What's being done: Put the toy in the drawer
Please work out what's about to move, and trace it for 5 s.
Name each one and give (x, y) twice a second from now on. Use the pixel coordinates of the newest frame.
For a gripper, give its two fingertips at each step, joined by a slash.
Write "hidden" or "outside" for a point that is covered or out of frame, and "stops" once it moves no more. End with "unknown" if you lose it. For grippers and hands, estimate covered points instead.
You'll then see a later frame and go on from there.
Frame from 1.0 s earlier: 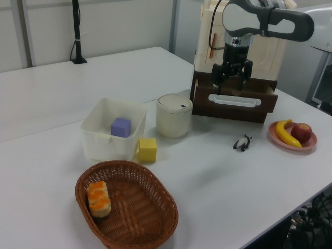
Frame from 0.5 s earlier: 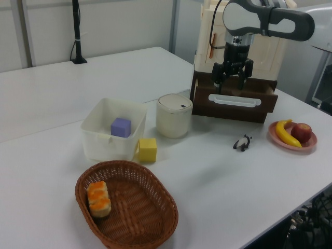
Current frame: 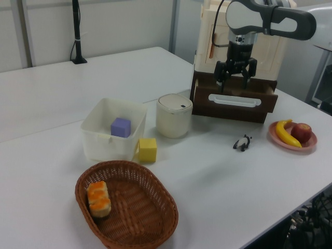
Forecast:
black and white toy panda: (243, 143) (243, 143) (243, 143) (243, 143) (245, 144) (244, 130) (238, 91) (240, 76) (240, 86) (237, 93) (237, 93)
gripper: (243, 88)/(222, 91) (263, 98)/(239, 97) (271, 108)/(247, 106) (267, 129)/(244, 126) (259, 144)/(240, 141) (252, 135)/(243, 134) (242, 82)/(233, 79) (248, 76)/(240, 73) (248, 87)/(236, 82) (248, 83)/(231, 77) (239, 85)/(217, 82)

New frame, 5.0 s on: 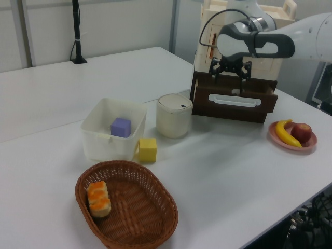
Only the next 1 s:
gripper: (239, 85)/(217, 82) (228, 90)/(207, 93) (227, 86)/(208, 89)

